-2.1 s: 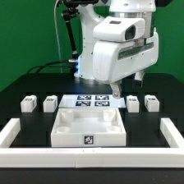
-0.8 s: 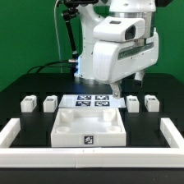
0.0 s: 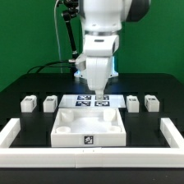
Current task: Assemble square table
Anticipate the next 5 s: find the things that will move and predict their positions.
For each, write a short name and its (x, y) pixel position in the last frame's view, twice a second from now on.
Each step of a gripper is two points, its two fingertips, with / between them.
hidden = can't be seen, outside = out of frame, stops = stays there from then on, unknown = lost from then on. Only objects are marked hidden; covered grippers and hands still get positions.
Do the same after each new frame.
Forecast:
white square tabletop: (89, 127) (89, 127) (89, 127) (89, 127) (89, 128) (93, 129) (117, 133) (132, 136) stops
gripper: (103, 97)/(108, 88) (91, 111)/(90, 100) (89, 120)/(88, 108) (89, 116)/(88, 112) (88, 115)/(88, 114) (90, 115)/(90, 114) (120, 122)/(120, 121) (128, 122)/(128, 121) (129, 126)/(127, 118) (129, 128)/(127, 116) (130, 125)/(130, 113)

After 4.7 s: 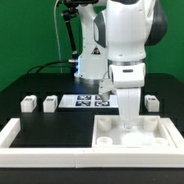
gripper: (128, 128)/(127, 116) (135, 116)/(138, 105) (141, 108)/(152, 99) (139, 107)/(159, 101) (153, 102)/(177, 99) (148, 100)/(172, 99) (146, 99)/(170, 98) (147, 100)/(170, 100) (144, 103)/(166, 103) (148, 103)/(165, 103) (152, 103)/(161, 103)

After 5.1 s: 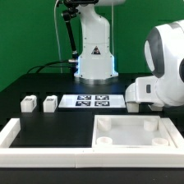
white table leg: (154, 103) (152, 84) (152, 81) (151, 77) (149, 81) (156, 90) (161, 97) (161, 108) (163, 118) (164, 124) (163, 125)
gripper: (152, 103)/(161, 103) (148, 84)/(158, 83) (147, 77)/(158, 76) (144, 72)/(157, 70) (143, 75)/(156, 74) (146, 82)/(161, 80) (151, 86)/(165, 85) (151, 103)/(166, 101) (154, 109)/(169, 107) (156, 116)/(171, 114) (156, 117)/(171, 115)

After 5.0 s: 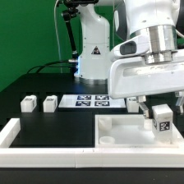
gripper: (156, 117)/(171, 115) (148, 119)/(180, 114) (147, 119)/(180, 114) (143, 117)/(175, 112) (148, 118)/(180, 112) (145, 119)/(177, 113) (154, 117)/(169, 115) (156, 114)/(171, 117) (158, 114)/(170, 119) (165, 113)/(173, 119) (160, 110)/(179, 120)

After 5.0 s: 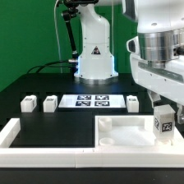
gripper: (160, 110)/(179, 120) (155, 110)/outside (152, 119)/outside (159, 119)/(180, 118) (160, 118)/(175, 121) (160, 118)/(174, 121) (153, 117)/(182, 123) (146, 120)/(181, 122) (145, 121)/(179, 117) (144, 121)/(174, 115) (152, 119)/(169, 117)

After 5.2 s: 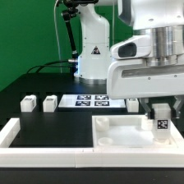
gripper: (154, 119)/(170, 117) (155, 117)/(170, 119) (151, 117)/(160, 121) (156, 115)/(161, 120) (152, 113)/(172, 122) (147, 114)/(178, 121) (150, 117)/(180, 120) (157, 117)/(172, 120) (157, 118)/(165, 122) (157, 117)/(162, 123) (153, 117)/(176, 125)

